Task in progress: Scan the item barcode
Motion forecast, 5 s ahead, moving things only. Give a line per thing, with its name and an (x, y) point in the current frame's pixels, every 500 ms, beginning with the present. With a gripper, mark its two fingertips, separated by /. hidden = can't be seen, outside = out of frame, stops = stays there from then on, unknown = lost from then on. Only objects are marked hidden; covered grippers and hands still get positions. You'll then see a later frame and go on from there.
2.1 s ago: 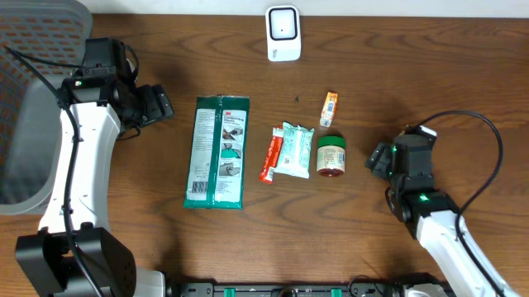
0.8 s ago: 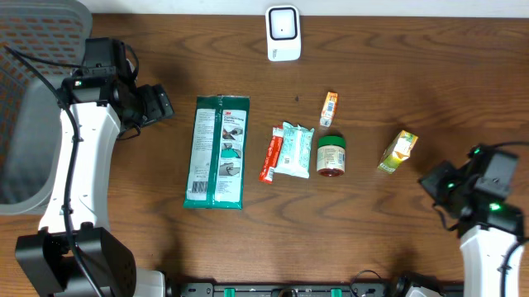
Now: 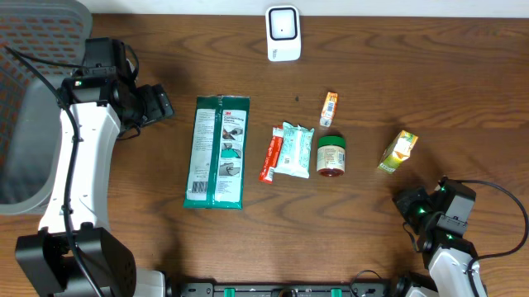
right gripper: (395, 200)/(417, 188) (393, 197)/(415, 184) (395, 194)/(417, 181) (404, 189)/(427, 179) (403, 185)/(426, 175) (399, 183)/(422, 173) (397, 182)/(420, 173) (394, 180)/(417, 171) (391, 178)/(414, 169) (386, 174)/(409, 166) (376, 171)/(397, 161)

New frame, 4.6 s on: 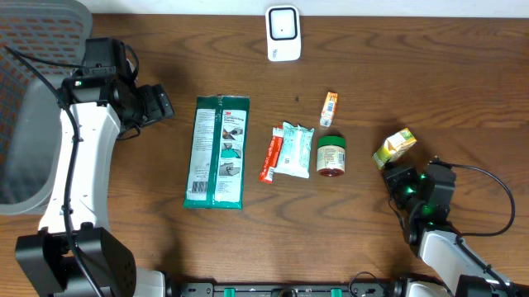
green and yellow juice carton: (394, 148) (392, 145) (386, 141) (384, 142) (386, 147) (386, 147) (386, 147) (385, 147) (381, 148) (376, 150) (381, 155)
right gripper: (384, 173)/(407, 165) (374, 170)/(394, 160) (351, 157)/(368, 143) (346, 143)/(355, 122) (371, 152)/(373, 124) (388, 179)/(392, 151) (382, 179)/(384, 155) (381, 180)/(380, 157) (381, 181)/(378, 157) (380, 180)/(376, 157) (385, 178)/(385, 154)

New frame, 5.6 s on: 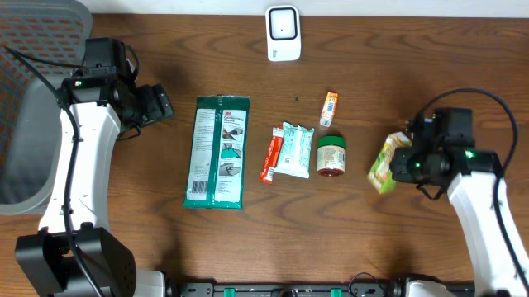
green and yellow juice carton: (389, 163) (381, 166) (378, 168) (377, 169) (374, 169) (375, 169) (376, 135) (377, 90) (321, 40) (287, 20) (279, 24)
right gripper: (393, 177)/(397, 150) (382, 163)/(387, 136) (373, 152)/(379, 126) (368, 158)/(384, 152) (367, 157)/(387, 161) (367, 161)/(387, 165) (369, 130)/(385, 122) (373, 84)/(382, 60) (318, 43)/(323, 16) (279, 29)/(292, 16) (268, 32)/(286, 27)

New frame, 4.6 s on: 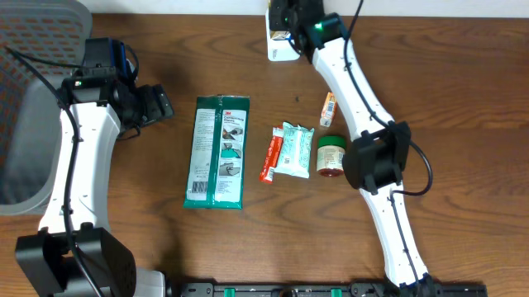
green and yellow juice carton: (280, 17) (286, 38) (312, 92) (312, 92) (312, 92) (311, 92) (322, 90) (371, 97) (446, 130) (487, 155) (492, 170)
small orange and white packet: (329, 110) (331, 111) (339, 115) (347, 119) (351, 122) (351, 122) (351, 122) (354, 126) (361, 137) (365, 141) (365, 141)
right gripper: (271, 26)/(288, 18) (288, 31)/(303, 23) (361, 28)/(367, 10) (333, 68)/(339, 48) (298, 101)/(309, 81) (294, 109)/(319, 98) (312, 101)/(334, 93) (359, 93)/(380, 86) (435, 108)/(450, 90) (459, 110)/(472, 86) (446, 98)/(466, 74)

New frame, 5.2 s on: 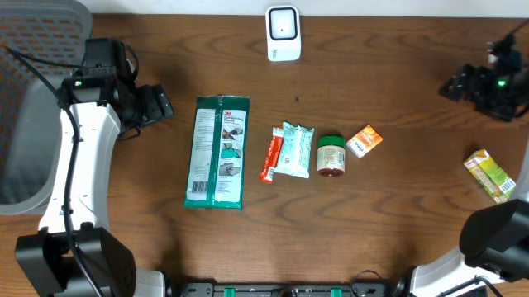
small orange and white packet: (365, 141) (365, 141) (365, 141) (365, 141) (365, 141) (358, 137) (358, 137) (358, 137) (362, 135) (379, 130) (374, 136)
right gripper: (441, 93)/(464, 69) (369, 103)/(384, 78) (352, 126)/(368, 106) (368, 134)/(383, 112) (364, 136)/(378, 116) (354, 139)/(361, 118) (369, 134)/(382, 114) (364, 140)/(376, 121) (367, 141)/(377, 122) (376, 140)/(384, 119) (344, 145)/(359, 131)

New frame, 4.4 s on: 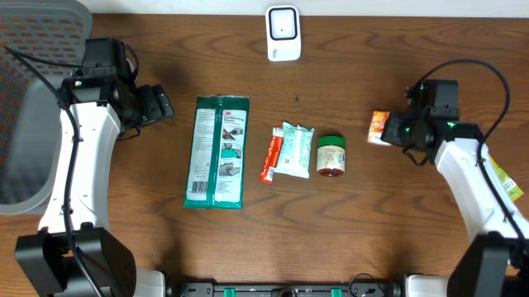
small orange and white packet: (380, 129) (375, 134) (370, 140) hidden hidden hidden (369, 144) hidden (368, 145) stops
right gripper: (382, 139)/(389, 116) (350, 144)/(364, 128) (318, 149)/(339, 140) (320, 147)/(341, 138) (322, 145)/(343, 136) (324, 146)/(336, 130) (323, 149)/(326, 125) (316, 152)/(318, 128) (315, 151)/(316, 126) (319, 134)/(320, 111) (321, 136)/(324, 113)

